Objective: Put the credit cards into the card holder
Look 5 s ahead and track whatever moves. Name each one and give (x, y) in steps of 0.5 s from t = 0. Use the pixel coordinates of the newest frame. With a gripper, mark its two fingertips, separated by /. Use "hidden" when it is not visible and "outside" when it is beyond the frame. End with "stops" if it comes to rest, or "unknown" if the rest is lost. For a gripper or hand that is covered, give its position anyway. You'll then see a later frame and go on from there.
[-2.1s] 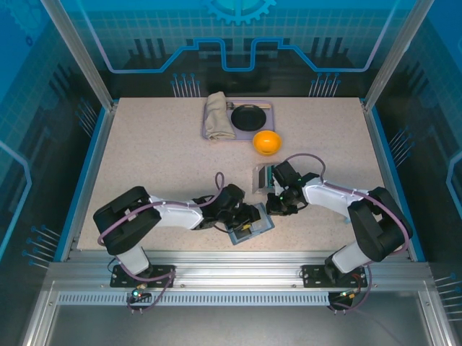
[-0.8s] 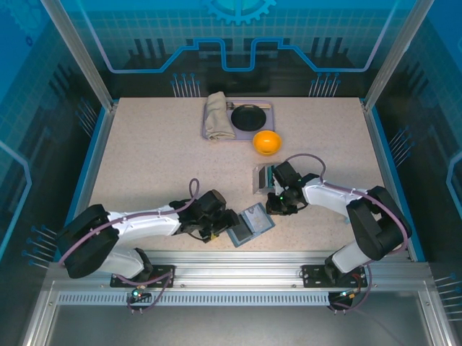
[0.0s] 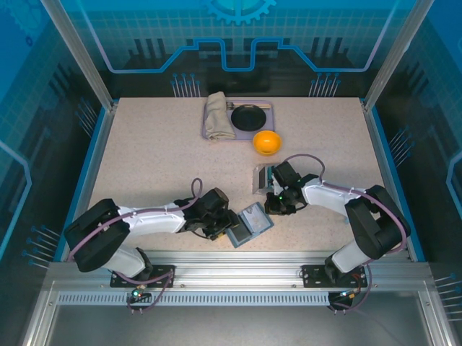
blue card holder wallet: (248, 225) (251, 222) (254, 221) stops
robot's left gripper: (225, 232)/(236, 225) (230, 226)/(241, 219) (254, 213)/(264, 206) (252, 215)/(262, 209) (252, 216)/(262, 210) (252, 216)/(261, 211) (252, 216)/(261, 211) (251, 216)/(261, 211) (238, 213)/(250, 209) (237, 220)/(247, 217) (240, 221)/(249, 218)
robot's right gripper: (267, 212)/(269, 212) (267, 213)/(268, 213) (267, 216)/(271, 217) (274, 213)/(279, 214) (274, 211)/(279, 211) (269, 211)/(278, 212) (275, 211)/(277, 211) (275, 207)/(275, 207) (271, 207)/(271, 207) (268, 207)/(268, 207) (266, 208)/(266, 208)

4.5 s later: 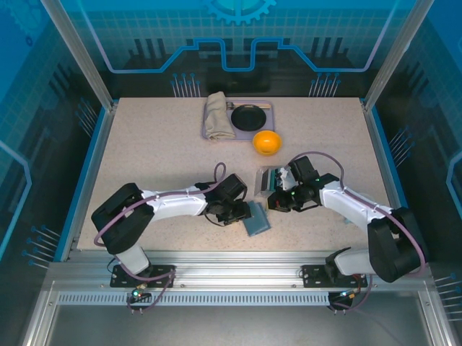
robot's left gripper: (237, 220)/(247, 217) (240, 221)/(249, 218) (247, 218)/(255, 216) stops
robot's right gripper: (268, 207)/(268, 207) (266, 208)/(266, 208) (262, 213)/(262, 213) stops

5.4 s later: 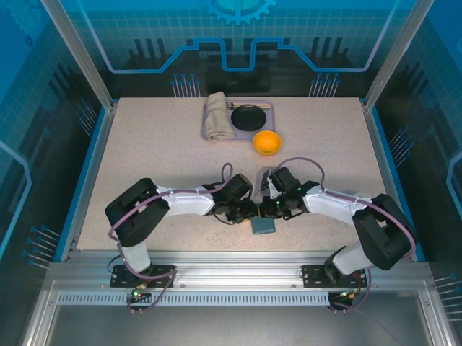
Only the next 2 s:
robot's left gripper: (250, 218)/(255, 216) (219, 193)/(238, 188) (142, 180)/(169, 173) (134, 177)/(159, 171) (145, 168)/(169, 165)
robot's right gripper: (262, 214)/(262, 214) (296, 163)/(322, 166) (300, 167)/(325, 164) (298, 164)/(323, 161) (298, 161)/(323, 158)

